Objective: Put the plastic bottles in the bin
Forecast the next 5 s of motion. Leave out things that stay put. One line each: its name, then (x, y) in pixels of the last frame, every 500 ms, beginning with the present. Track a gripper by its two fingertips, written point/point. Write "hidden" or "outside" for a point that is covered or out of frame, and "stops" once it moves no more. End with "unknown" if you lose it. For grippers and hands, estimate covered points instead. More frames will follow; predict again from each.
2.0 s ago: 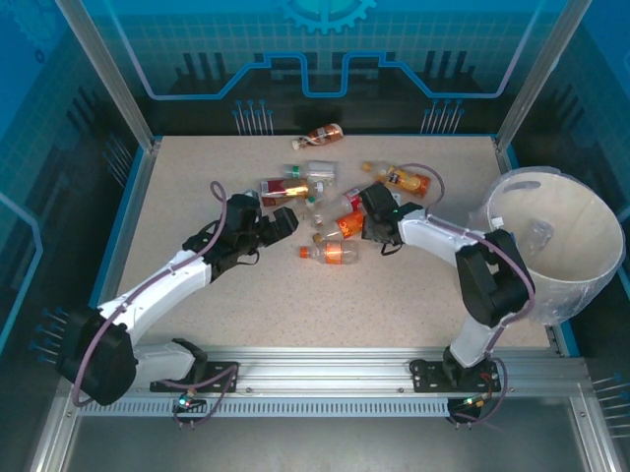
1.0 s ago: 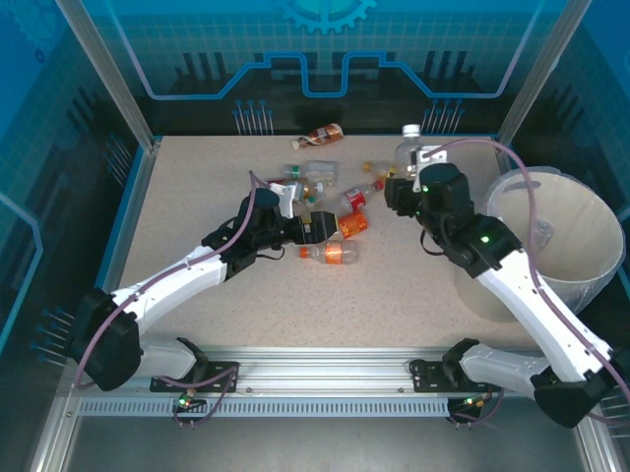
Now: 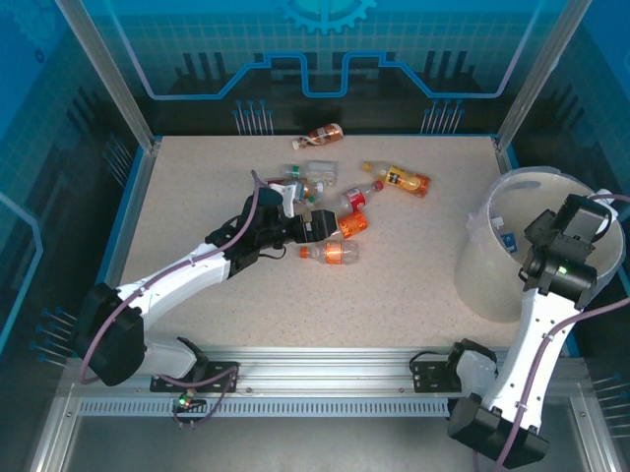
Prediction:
clear square bottle with white-green label: (294, 212) (294, 212) (294, 212) (294, 212) (294, 212) (294, 212) (295, 212) (296, 210) (297, 209) (299, 199) (300, 187)
robot's left gripper: (309, 223)/(335, 220) (305, 221)/(333, 218) (294, 218)/(323, 213) (277, 221)/(307, 210) (264, 228)/(293, 213) (258, 213)/(287, 198) (268, 196)/(299, 194) (275, 206)/(302, 214) (280, 218)/(299, 229) (276, 220)/(291, 229) (279, 208)/(297, 215)
robot's right gripper: (549, 224)/(570, 241) (556, 235)/(579, 259) (552, 229)/(585, 265) (524, 209)/(563, 239) (441, 191)/(483, 202) (400, 189)/(441, 191) (400, 193)/(441, 194) (401, 194)/(442, 195) (401, 195)/(442, 196) (399, 194)/(440, 195) (393, 198)/(432, 196)

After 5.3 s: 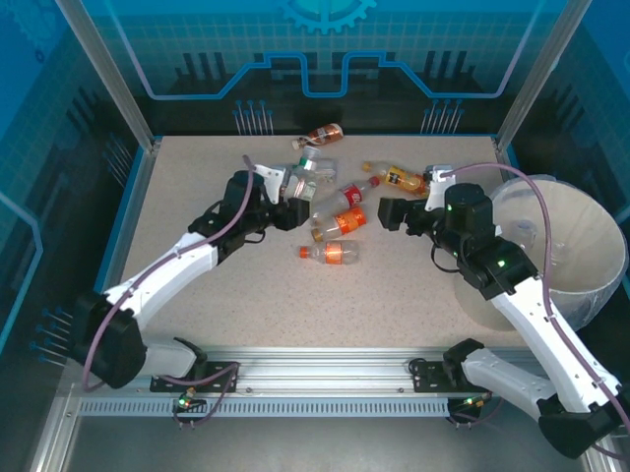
clear square bottle with white-green label: (301, 180) (323, 173) (342, 175) (350, 189) (370, 191) (489, 178) (512, 216) (534, 254) (530, 262) hidden (532, 267)
robot's left gripper: (290, 201)/(308, 205) (327, 201)/(337, 204) (340, 199)/(346, 204) (351, 211)/(354, 217) (353, 212)/(357, 220) (330, 205)/(350, 211) (292, 204)/(322, 201) (282, 209)/(314, 204) (280, 216)/(312, 209) (270, 226)/(301, 214) (252, 239)/(280, 220)
robot's right gripper: (385, 200)/(422, 197) (349, 211)/(375, 198) (341, 200)/(360, 185) (345, 188)/(356, 176) (358, 186)/(367, 180) (482, 167)/(505, 173) (544, 202)/(572, 214) (530, 229)/(563, 244) (522, 212)/(567, 235) (447, 181)/(492, 185) (348, 244)/(371, 214)

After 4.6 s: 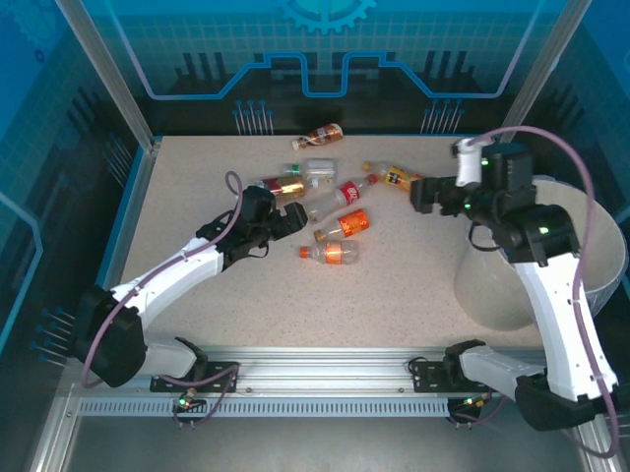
clear bottle with orange cap and label: (330, 253) (330, 253) (328, 256) (324, 265) (325, 267) (333, 248) (407, 224) (492, 199) (543, 191) (533, 211) (514, 238)
robot's left gripper: (269, 228)/(299, 215) (249, 242)/(277, 222) (241, 248)/(268, 227) (240, 251)/(266, 229) (243, 250)/(269, 228) (258, 238)/(282, 218) (269, 227)/(293, 208) (274, 226)/(299, 208) stops
robot's right gripper: (418, 186)/(460, 182) (337, 257)/(354, 225) (325, 271)/(330, 243) (324, 277)/(326, 254) (328, 282)/(330, 263) (331, 265)/(337, 248) (395, 210)/(411, 198) (486, 187)/(508, 186) (544, 196)/(562, 206) (524, 203)/(544, 219) (516, 195)/(546, 221)

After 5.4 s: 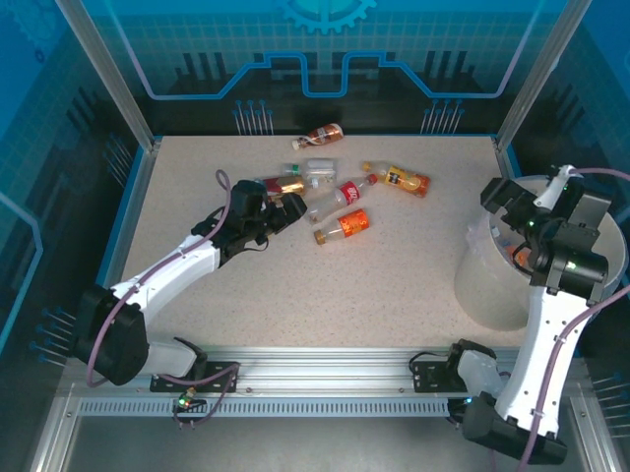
bottle with red and gold label: (286, 188) (286, 188) (286, 188) (286, 188) (286, 188) (283, 191) (280, 191) (287, 189) (320, 205) (338, 205) (346, 206)
robot's left gripper: (276, 225)/(301, 207) (271, 224)/(297, 207) (257, 201)/(286, 187) (265, 166)/(294, 179) (263, 165)/(284, 185) (260, 192)/(278, 212) (258, 208)/(274, 221) (265, 206)/(285, 214) (309, 222)/(329, 232) (332, 227)/(352, 241) (340, 228)/(357, 242)
robot's right gripper: (494, 188)/(531, 210) (409, 188)/(445, 187) (360, 196)/(393, 194) (362, 195)/(396, 193) (365, 199)/(400, 197) (366, 198)/(401, 196) (371, 198)/(407, 194) (372, 203)/(407, 197) (357, 203)/(391, 199) (335, 208)/(361, 199) (336, 209)/(350, 201)

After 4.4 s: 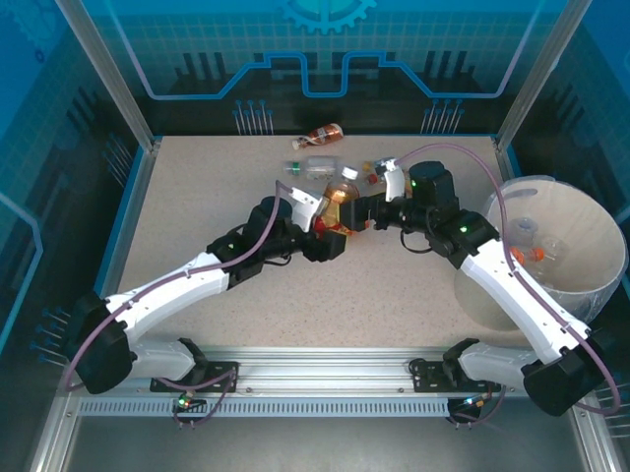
bottle with red and gold label: (337, 205) (344, 206) (351, 208) (395, 198) (494, 184) (535, 200) (536, 211) (533, 216) (529, 225) (525, 234) (525, 235)
robot's left gripper: (327, 224)/(347, 237) (339, 227)/(356, 241) (343, 229)/(360, 245) (339, 217)/(361, 239) (317, 202)/(345, 213) (312, 200)/(342, 205) (308, 198)/(338, 200) (308, 202)/(337, 204) (305, 202)/(335, 202) (296, 208)/(324, 204) (290, 211)/(317, 206)
robot's right gripper: (339, 208)/(366, 200) (334, 209)/(351, 201) (340, 209)/(354, 202) (386, 192)/(406, 186) (484, 169)/(515, 169) (535, 191)/(567, 192) (524, 207)/(550, 200) (529, 204)/(557, 191) (512, 204)/(557, 184) (453, 179)/(504, 166) (380, 193)/(418, 183)

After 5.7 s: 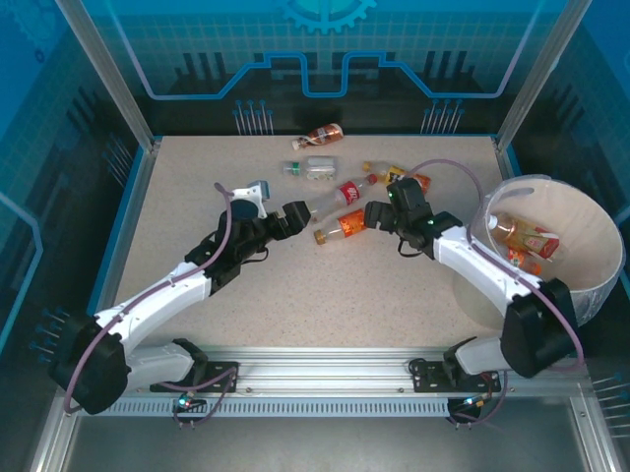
bottle with yellow cap and label: (398, 178) (398, 178) (397, 176) (394, 169) (401, 160) (449, 147) (535, 168) hidden hidden hidden (553, 236)
robot's left gripper: (278, 214)/(305, 206) (270, 221)/(297, 211) (264, 224)/(291, 214) (263, 224)/(290, 213) (276, 223)/(301, 214) (289, 220)/(314, 212) (300, 217)/(324, 210) (303, 212)/(328, 205) (303, 213)/(328, 205) (300, 219)/(326, 211) (310, 221)/(338, 219)
robot's right gripper: (373, 212)/(408, 218) (377, 180)/(407, 169) (388, 185)/(411, 168) (392, 192)/(404, 182) (383, 163)/(397, 154) (437, 159)/(456, 155) (524, 180)/(547, 184) (536, 204)/(559, 212) (511, 201)/(559, 217) (493, 187)/(538, 201) (427, 186)/(464, 182)

